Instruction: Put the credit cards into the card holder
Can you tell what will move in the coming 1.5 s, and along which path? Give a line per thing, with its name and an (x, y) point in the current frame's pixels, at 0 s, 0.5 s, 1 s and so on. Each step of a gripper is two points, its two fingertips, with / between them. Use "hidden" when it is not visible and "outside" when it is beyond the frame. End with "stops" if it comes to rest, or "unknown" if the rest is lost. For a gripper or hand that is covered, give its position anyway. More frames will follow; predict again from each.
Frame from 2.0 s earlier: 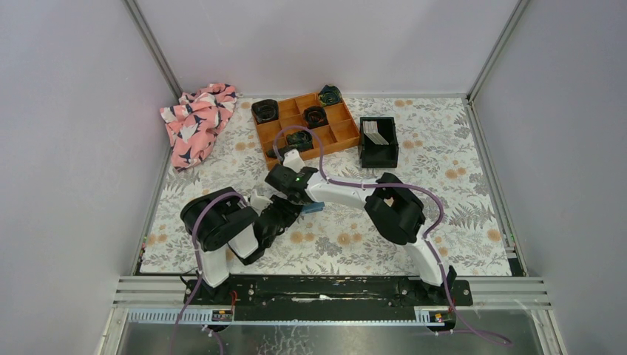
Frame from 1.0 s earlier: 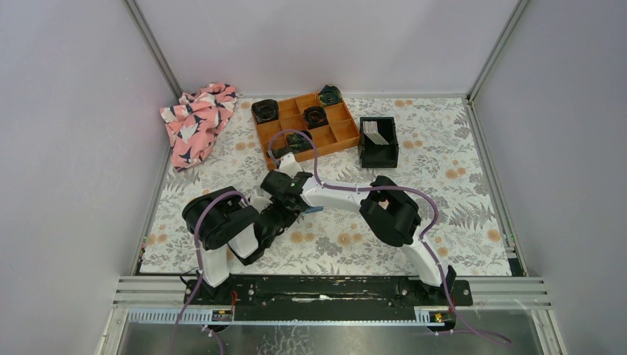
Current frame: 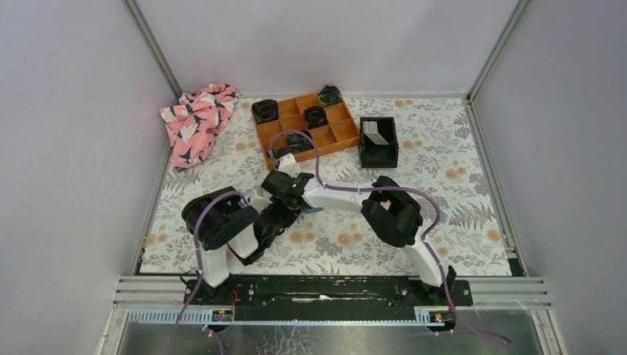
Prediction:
robot's left gripper: (301, 203)/(302, 202) (297, 207)/(299, 204) (285, 204)/(296, 196) (254, 198)/(266, 188)
robot's right gripper: (306, 197)/(306, 197) (302, 199)/(302, 199) (297, 192)/(302, 190) (338, 185)/(363, 179)

